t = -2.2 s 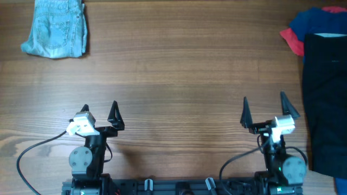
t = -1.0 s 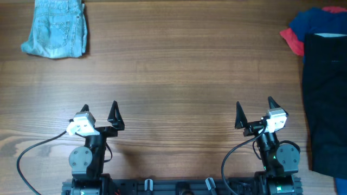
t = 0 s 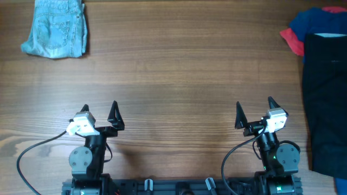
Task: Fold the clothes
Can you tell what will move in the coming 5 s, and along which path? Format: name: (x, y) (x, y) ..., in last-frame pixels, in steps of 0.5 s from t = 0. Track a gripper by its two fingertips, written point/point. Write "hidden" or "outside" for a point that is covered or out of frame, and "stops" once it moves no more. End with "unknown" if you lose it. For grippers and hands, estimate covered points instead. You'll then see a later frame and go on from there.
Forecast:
right gripper: (238, 101)/(270, 96) (240, 95)/(268, 93) (243, 88)/(266, 91) (249, 81)/(266, 77) (256, 74)/(268, 62) (263, 67)/(272, 49) (270, 60)/(280, 42) (272, 57)/(283, 38) (271, 56)/(282, 37) (271, 55)/(282, 36) (277, 49)/(288, 31)

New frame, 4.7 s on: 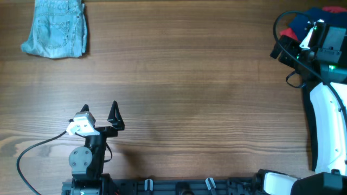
black shorts: (327, 104) (327, 104) (327, 104) (327, 104) (327, 104) (327, 104) (327, 102) (326, 102) (326, 102) (326, 102) (331, 97)
right gripper: (271, 56)/(282, 37) (282, 45)/(292, 27) (297, 51)/(306, 38) (302, 51)/(311, 39) (303, 50)/(311, 39) (304, 47)/(309, 40) (303, 44)/(306, 41) (300, 45)/(302, 42) (300, 46)/(302, 43) (304, 45)/(306, 43) (323, 39)/(325, 36)

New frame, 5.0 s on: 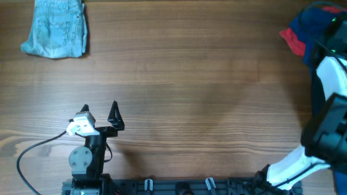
black shorts: (331, 97) (264, 85) (211, 83) (193, 92) (193, 92) (193, 92) (193, 92) (204, 91) (196, 92) (180, 93) (173, 93)
right gripper: (323, 39)/(325, 36) (209, 51)/(211, 48) (153, 66)/(154, 57) (209, 79)/(213, 62) (261, 86)/(270, 69) (248, 94)/(253, 81) (250, 93)/(252, 87) (264, 85)/(266, 82) (230, 85)/(231, 82) (176, 90)/(177, 87) (150, 84)/(151, 81)

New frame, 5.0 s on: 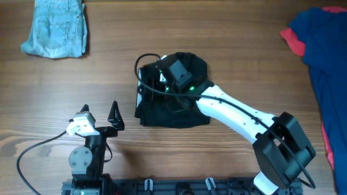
black shorts: (173, 93) (173, 92) (171, 92) (169, 92) (168, 92) (168, 92) (168, 92) (168, 92) (168, 92) (167, 93) (163, 99)
right gripper: (150, 84)/(151, 81) (181, 75)/(185, 56) (179, 83)/(183, 65) (178, 90)/(180, 73) (176, 98)/(177, 81) (163, 109)/(166, 98) (150, 121)/(156, 115) (152, 119)/(158, 113) (154, 118)/(160, 112) (154, 118)/(161, 112) (161, 117)/(167, 107)

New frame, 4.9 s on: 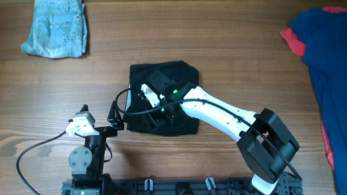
black shorts: (163, 99) (163, 99) (163, 99) (163, 99) (151, 80) (135, 57) (119, 35) (90, 15) (78, 17) (70, 18) (65, 19)
left gripper: (86, 105)/(114, 101) (86, 105)/(114, 101) (110, 96)/(125, 97) (134, 88)/(137, 94) (129, 71)/(129, 76) (116, 50)/(116, 54) (104, 30)/(104, 33) (78, 16)/(78, 18) (69, 15)/(69, 17) (56, 16)/(60, 21) (46, 17)/(56, 26)
right gripper: (150, 123)/(157, 117) (205, 89)/(207, 69) (221, 86)/(226, 66) (238, 83)/(245, 62) (241, 83)/(249, 61) stops

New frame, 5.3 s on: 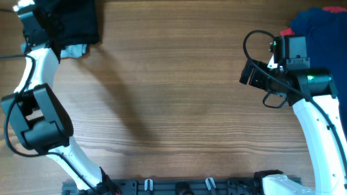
left gripper: (52, 16)/(61, 26) (49, 31)/(56, 44) (48, 34)/(55, 46) (50, 36)/(55, 47) (51, 29)/(56, 40) (63, 11)/(72, 22) (56, 15)/(65, 26) (49, 19)/(58, 29) (52, 16)/(59, 25) (54, 11)/(61, 19) (38, 12)/(45, 21)

